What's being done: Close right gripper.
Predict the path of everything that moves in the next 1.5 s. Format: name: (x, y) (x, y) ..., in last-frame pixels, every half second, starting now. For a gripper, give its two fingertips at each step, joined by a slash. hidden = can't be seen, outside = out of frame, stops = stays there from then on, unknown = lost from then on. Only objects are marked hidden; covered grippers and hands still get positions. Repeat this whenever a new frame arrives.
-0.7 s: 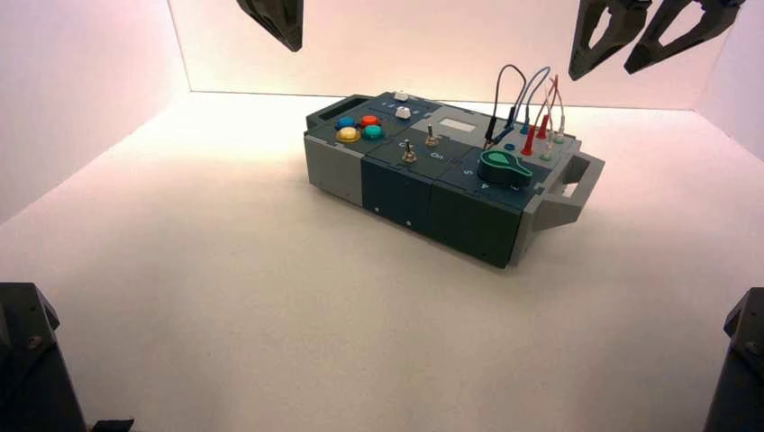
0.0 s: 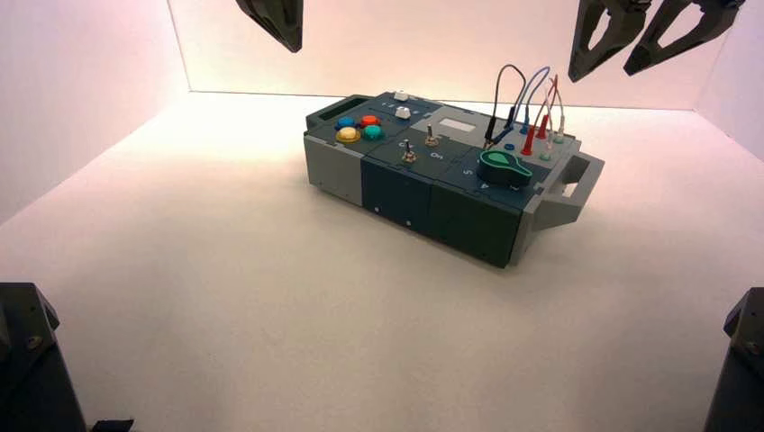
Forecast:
robot's right gripper: (561, 69)/(656, 61) (561, 71)/(656, 63) (596, 73)/(626, 70) (615, 77)/(616, 77)

